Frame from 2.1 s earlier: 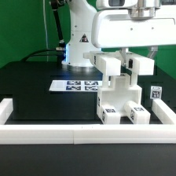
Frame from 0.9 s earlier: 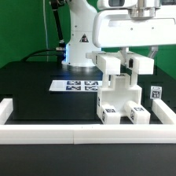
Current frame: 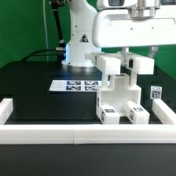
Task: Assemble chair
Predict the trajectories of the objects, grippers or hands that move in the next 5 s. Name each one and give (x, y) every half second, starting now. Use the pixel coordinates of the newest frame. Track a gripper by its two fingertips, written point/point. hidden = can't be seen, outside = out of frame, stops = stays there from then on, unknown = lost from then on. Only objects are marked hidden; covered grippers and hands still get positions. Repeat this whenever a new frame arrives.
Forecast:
white chair back frame: (119, 61) (119, 63) (116, 68) (115, 73) (113, 78) stops
white chair seat with legs: (120, 100) (120, 101) (117, 100) (115, 99) (114, 99) stops
gripper: (132, 67)/(145, 67) (132, 70)/(144, 69) (129, 74)/(141, 74) (126, 82)/(139, 82) (125, 86)/(137, 86) (125, 86)/(137, 86) (119, 87)/(142, 87) (117, 86)/(144, 85) (124, 62)/(152, 60) (139, 52)/(167, 50) (138, 53)/(167, 52)

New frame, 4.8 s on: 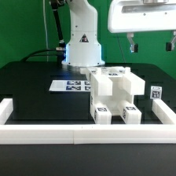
white cube nut with markers: (156, 93) (156, 93) (156, 93) (156, 93) (156, 93) (156, 93) (156, 93) (157, 93) (158, 89) (159, 71) (156, 64)
gripper: (138, 52)/(167, 51) (141, 62)/(168, 61) (144, 71)/(170, 70) (149, 73)/(174, 73) (150, 84)/(174, 84) (150, 87)/(173, 88) (148, 90)/(171, 91) (151, 92)/(166, 93) (154, 92)/(164, 93) (155, 73)/(166, 73) (152, 64)/(163, 63)

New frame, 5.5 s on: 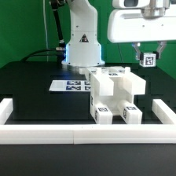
white chair back frame: (113, 78) (113, 78) (113, 78) (113, 78) (113, 78) (113, 78) (113, 78) (113, 78) (115, 78) (116, 79) (117, 79)
white chair seat with legs: (114, 99) (114, 99) (114, 99) (114, 99) (114, 99) (114, 99) (114, 100) (115, 100) (116, 100) (118, 100) (119, 101)
white cube nut with markers: (148, 60) (144, 56) (135, 55) (131, 58) (128, 60) (128, 61) (129, 61) (130, 62) (131, 63) (132, 64) (133, 64)
gripper: (145, 61)/(156, 61) (142, 56)/(153, 56) (131, 55)/(142, 54) (126, 56)/(137, 55) (123, 60)/(134, 60) (123, 61)/(134, 60) (124, 61)/(135, 60) (124, 61)/(135, 60) (124, 62)/(135, 62) (127, 63)/(138, 63) (128, 64)/(139, 63)

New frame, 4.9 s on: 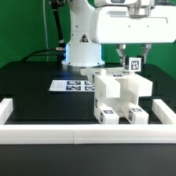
gripper: (128, 64)/(139, 63) (128, 64)/(139, 63) (127, 64)/(139, 64) (127, 64)/(140, 64) (127, 64)/(140, 64) (129, 63)/(140, 64) (130, 63)/(140, 64) (125, 63)/(151, 64) (123, 64)/(152, 63) (123, 64)/(150, 63) (125, 64)/(145, 63)

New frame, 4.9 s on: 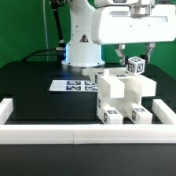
gripper: (123, 64)/(147, 62) (130, 64)/(140, 63) (129, 63)/(141, 63) (129, 63)/(142, 63) (130, 63)/(142, 63) (132, 63)/(142, 64) (127, 62)/(152, 64) (125, 63)/(155, 63) (124, 64)/(152, 62) (127, 64)/(149, 62) (132, 63)/(143, 63)

